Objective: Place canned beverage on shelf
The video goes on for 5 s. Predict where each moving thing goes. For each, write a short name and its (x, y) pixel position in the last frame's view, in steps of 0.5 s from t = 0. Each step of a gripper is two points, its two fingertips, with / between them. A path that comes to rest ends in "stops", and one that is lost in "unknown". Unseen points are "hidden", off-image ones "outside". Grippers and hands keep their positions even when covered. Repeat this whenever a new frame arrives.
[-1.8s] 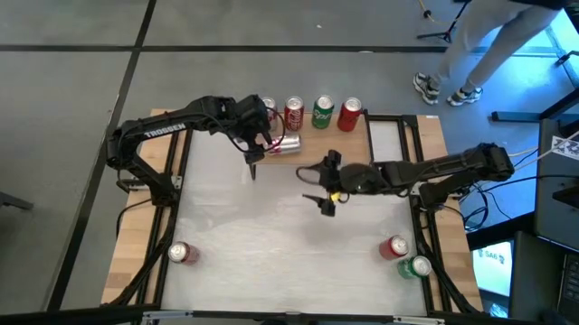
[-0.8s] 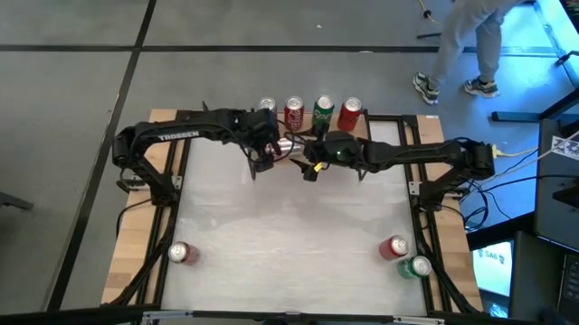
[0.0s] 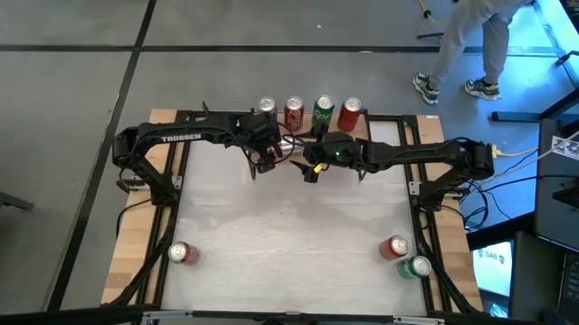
silver Diet Coke can: (286, 145) (278, 143) (277, 147) (277, 150) (276, 148) stops
robot's left gripper: (269, 140)/(274, 156) (258, 136)/(262, 152) (260, 141)/(263, 158) (260, 140)/(263, 157) (259, 135)/(263, 153) stops
robot's right gripper: (290, 159)/(296, 136) (288, 156)/(295, 133) (290, 137)/(303, 116) (291, 142)/(303, 121) (288, 146)/(299, 125) (288, 140)/(301, 120) stops

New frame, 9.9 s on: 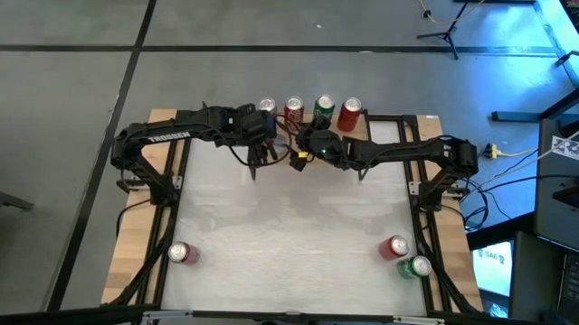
silver Diet Coke can: (273, 144) (272, 144) (272, 144) (272, 144) (272, 144) (272, 144) (271, 144) (270, 144) (268, 141) (266, 135) (265, 128)
robot's left gripper: (262, 128)/(266, 147) (260, 129)/(264, 148) (260, 129)/(264, 148) (260, 129)/(264, 148) (261, 130)/(265, 149) (262, 130)/(265, 149) (258, 127)/(261, 147) (256, 127)/(259, 147) (245, 120)/(249, 140) (230, 122)/(236, 141) (234, 127)/(243, 145)
robot's right gripper: (285, 145)/(298, 125) (284, 147)/(296, 127) (280, 154)/(290, 132) (273, 156)/(282, 135) (269, 155)/(278, 134) (270, 152)/(278, 135) (269, 152)/(276, 135) (267, 152)/(275, 136) (268, 153)/(276, 136) (265, 147)/(275, 131) (263, 141)/(273, 127)

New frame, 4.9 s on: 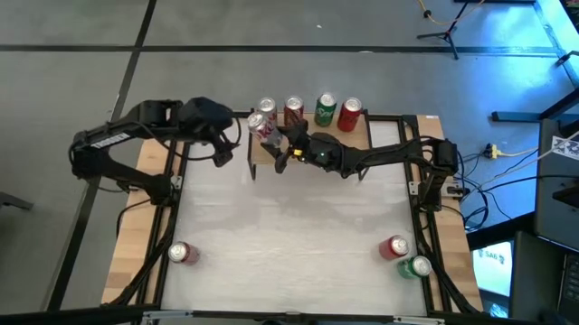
silver Diet Coke can: (265, 129) (265, 124) (267, 118) (267, 118) (268, 117) (271, 118) (271, 119) (270, 121) stops
robot's left gripper: (229, 126)/(238, 144) (245, 122)/(254, 139) (252, 109)/(262, 125) (258, 109)/(268, 124) (258, 107)/(269, 122) (263, 110)/(274, 125) (264, 110)/(274, 126) (264, 110)/(276, 130) (266, 111)/(278, 131) (265, 106)/(278, 125) (267, 110)/(277, 124)

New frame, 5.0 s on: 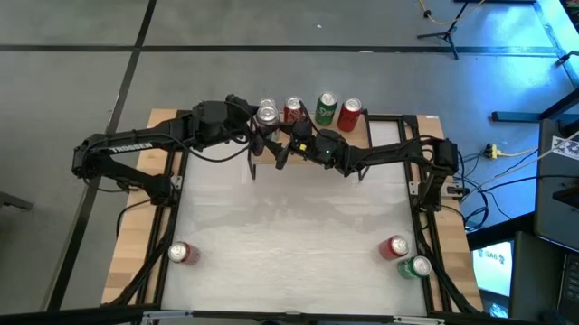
silver Diet Coke can: (268, 125) (269, 127) (269, 127) (269, 131) (269, 135) stops
robot's left gripper: (267, 110)/(277, 124) (267, 111)/(277, 126) (267, 110)/(277, 125) (265, 114)/(275, 129) (269, 123)/(278, 138) (267, 125)/(276, 139) (265, 124)/(276, 140) (265, 124)/(277, 140) (263, 121)/(277, 141) (258, 120)/(270, 141) (266, 153)/(265, 177)
robot's right gripper: (261, 138)/(270, 124) (259, 141)/(269, 124) (259, 143)/(269, 124) (273, 145)/(283, 123) (295, 142)/(305, 118) stops

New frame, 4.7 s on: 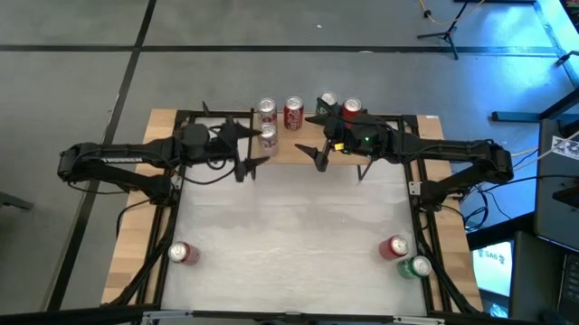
robot's left gripper: (263, 132)/(269, 156) (265, 160)/(264, 184) (242, 180)/(245, 201) (186, 233)/(196, 253) (175, 240)/(182, 264) (171, 238)/(178, 263) (172, 237)/(179, 262) stops

